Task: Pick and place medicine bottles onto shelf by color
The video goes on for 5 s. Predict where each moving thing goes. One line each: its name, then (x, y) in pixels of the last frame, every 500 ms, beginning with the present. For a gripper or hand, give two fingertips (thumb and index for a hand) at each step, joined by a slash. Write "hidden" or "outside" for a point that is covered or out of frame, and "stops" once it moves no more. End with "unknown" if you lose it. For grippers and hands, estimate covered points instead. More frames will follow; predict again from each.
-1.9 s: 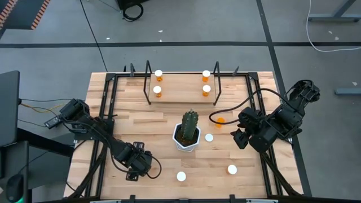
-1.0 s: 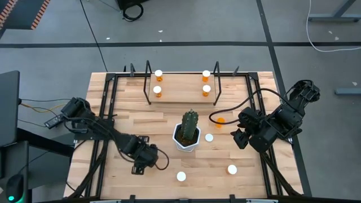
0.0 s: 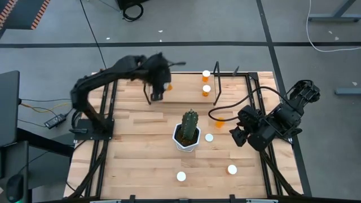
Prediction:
orange medicine bottle with white cap: (168, 86) (175, 75) hidden hidden hidden hidden hidden hidden (174, 78) hidden hidden
hand on the left: outside (165, 201)/(160, 190) (164, 196)/(160, 184) (163, 193)/(160, 179) (163, 192)/(161, 178) (163, 192)/(160, 178) (163, 193)/(159, 178) (161, 195)/(157, 179) outside outside outside
robot's left gripper: (165, 82)/(166, 91) (175, 72)/(175, 79) (174, 75)/(174, 82) (173, 75)/(173, 82) (173, 74)/(174, 81) (173, 75)/(174, 82) (173, 74)/(174, 83) (172, 71)/(174, 81) (175, 75)/(178, 85) (173, 84)/(176, 95) (166, 100)/(171, 112)
robot's right gripper: (230, 131)/(237, 124) (229, 129)/(237, 123) (229, 129)/(237, 123) (230, 130)/(237, 124) (230, 130)/(238, 124) (230, 130)/(238, 124) (229, 129)/(237, 124) (229, 129)/(237, 123) (230, 130)/(238, 124) (230, 161)/(236, 154) (233, 172)/(240, 164)

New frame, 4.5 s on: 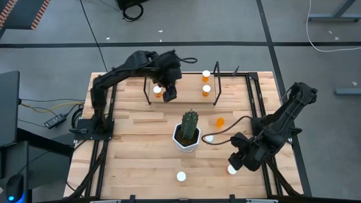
orange medicine bottle with white cap: (231, 170) (231, 170) (231, 170) (231, 170) (231, 170) (231, 170) (231, 170) (230, 158) (228, 145) (222, 124) (215, 99)
robot's left gripper: (173, 84)/(176, 95) (166, 100)/(171, 112) (164, 113)/(169, 126) (164, 119)/(168, 132) (163, 124)/(168, 137) stops
robot's right gripper: (230, 161)/(236, 154) (233, 172)/(240, 164) (229, 173)/(235, 163) (228, 176)/(232, 164) (229, 174)/(233, 163) (229, 172)/(233, 165) (231, 171)/(234, 164) (232, 166)/(235, 158) (229, 150)/(230, 140) (223, 131)/(225, 122) (215, 106)/(218, 98)

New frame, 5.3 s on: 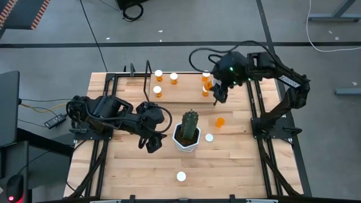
orange medicine bottle with white cap: (211, 84) (201, 75) (196, 76) hidden hidden hidden hidden hidden hidden hidden hidden
hand on the right: outside outside outside (210, 198)/(215, 188) (207, 195)/(212, 183) stops
robot's left gripper: (162, 123)/(167, 136) (163, 119)/(168, 132) (158, 110)/(164, 122) (156, 101)/(163, 112) (156, 99)/(163, 110) (156, 99)/(163, 110) (156, 100)/(163, 111) stops
robot's right gripper: (210, 90)/(213, 83) (200, 78)/(203, 71) (194, 82)/(197, 75) (190, 83)/(192, 78) stops

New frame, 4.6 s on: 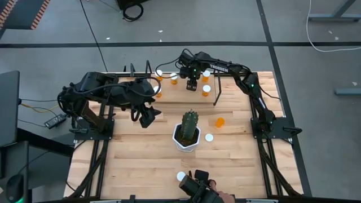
robot's left gripper: (155, 101)/(161, 113) (155, 101)/(161, 113) (155, 101)/(160, 113) (155, 101)/(160, 113) (155, 101)/(160, 113) (155, 103)/(160, 114) (155, 103)/(160, 115) (157, 105)/(161, 117) (161, 117)/(165, 130) (171, 142)/(177, 154) (171, 153)/(179, 164)
robot's right gripper: (191, 86)/(192, 80) (190, 85)/(192, 79) (189, 86)/(191, 78) (188, 85)/(191, 75) (189, 80)/(194, 69) (190, 76)/(197, 65) (200, 74)/(209, 64) (207, 83)/(218, 75) (223, 115)/(235, 108) (232, 147)/(244, 141) (239, 155)/(251, 149)

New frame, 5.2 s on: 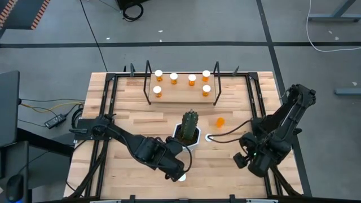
robot's left gripper: (170, 155)/(178, 166) (170, 159)/(178, 171) (172, 163)/(180, 178) (178, 166)/(188, 179) (178, 169)/(187, 182) (179, 170)/(187, 182) (179, 171)/(186, 181) (178, 174)/(184, 183) stops
robot's right gripper: (237, 159)/(249, 152) (231, 174)/(244, 169) (229, 185)/(242, 181) (230, 185)/(242, 179) (229, 183)/(241, 177) stops

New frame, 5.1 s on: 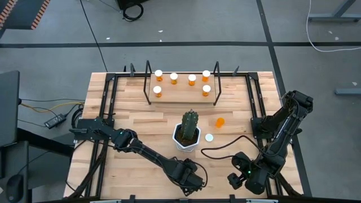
orange medicine bottle with white cap: hidden hidden hidden hidden hidden (168, 123) (170, 92) (173, 85) hidden hidden hidden
robot's left gripper: (180, 174)/(184, 181) (179, 174)/(183, 181) (174, 172)/(178, 180) (166, 164)/(168, 173) (169, 150)/(168, 161) (168, 117)/(167, 127) (168, 86)/(167, 95) (170, 83)/(171, 90) (173, 82)/(174, 89) (173, 87)/(174, 94) (172, 90)/(172, 96)
robot's right gripper: (230, 183)/(241, 176) (230, 183)/(241, 176) (229, 183)/(241, 176) (228, 181)/(239, 175) (228, 180)/(239, 174) (224, 176)/(236, 172) (217, 169)/(230, 168) stops

